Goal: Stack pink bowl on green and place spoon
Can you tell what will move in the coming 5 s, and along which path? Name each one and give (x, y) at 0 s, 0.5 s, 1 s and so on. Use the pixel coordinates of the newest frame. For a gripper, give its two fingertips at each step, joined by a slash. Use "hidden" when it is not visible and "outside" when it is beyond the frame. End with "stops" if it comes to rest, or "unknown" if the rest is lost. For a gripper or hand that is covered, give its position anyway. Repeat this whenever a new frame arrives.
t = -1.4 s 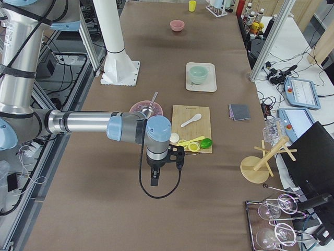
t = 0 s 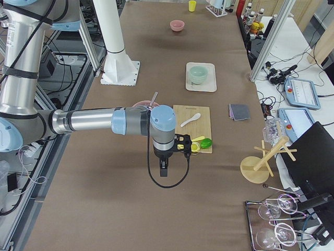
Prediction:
small pink bowl: (177, 26) (177, 26) (177, 26) (177, 26) (177, 26) (177, 26) (177, 26) (177, 26) (181, 27) (186, 35) (191, 47)
robot's left gripper: outside outside outside/(183, 1) (180, 7)/(179, 11) (178, 15)/(177, 19) (177, 19)/(175, 22) (176, 21)/(175, 23) (176, 22)/(176, 22) (182, 24)/(182, 24) (192, 27)/(192, 27) (191, 40)/(191, 40)
robot's right gripper: (165, 154)/(166, 173) (167, 153)/(167, 171) (166, 149)/(167, 167) (168, 145)/(168, 162) (168, 146)/(168, 162) (168, 146)/(168, 162) (168, 146)/(168, 162) (168, 146)/(168, 162) (169, 145)/(169, 162) (175, 141)/(175, 158) (177, 140)/(177, 156)

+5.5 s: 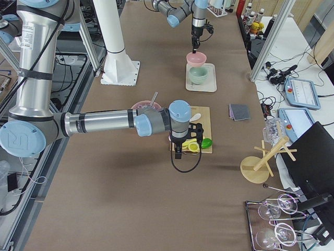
small pink bowl: (196, 59) (198, 65) (200, 70) stops
robot's left gripper: (193, 55)/(193, 55) (197, 62)/(197, 62) (195, 64)/(195, 65) (195, 65)/(195, 65) (195, 65)/(196, 65) (195, 66)/(195, 66) (196, 62)/(197, 66) (199, 43)/(200, 46) (199, 20)/(198, 22) (193, 2)/(190, 5) outside/(186, 2)
robot's right gripper: (178, 140)/(178, 156) (178, 140)/(178, 156) (178, 140)/(178, 156) (178, 140)/(178, 156) (178, 140)/(178, 156) (178, 140)/(178, 156) (178, 139)/(178, 156) (184, 131)/(184, 147) (191, 114)/(192, 127) (186, 111)/(193, 122) (183, 119)/(191, 128)

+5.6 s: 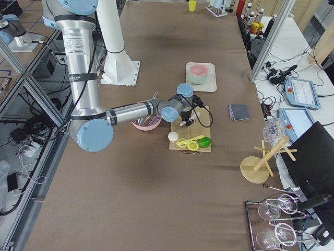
white spoon: (191, 119) (192, 118) (192, 118) (194, 103) (196, 88) (197, 74) (197, 72) (196, 72) stops
robot's left gripper: outside/(184, 3) outside/(184, 3) outside/(184, 3) outside/(183, 3) outside/(181, 0) outside stops
robot's right gripper: (184, 121)/(187, 125) (185, 122)/(188, 125) (186, 121)/(188, 123) (191, 104)/(193, 107) (193, 89)/(194, 91) (193, 75)/(194, 77) (192, 67)/(193, 68) (191, 70)/(191, 71) (191, 72)/(191, 73) (193, 68)/(194, 75) (202, 76)/(203, 84)

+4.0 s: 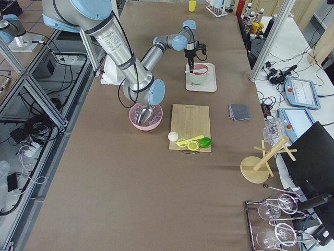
robot's right gripper: (191, 72)/(192, 74) (193, 68)/(194, 75) (203, 77)/(204, 85) (214, 102)/(215, 113) (207, 146)/(209, 162) (179, 180)/(178, 201) (170, 186)/(167, 207) stops

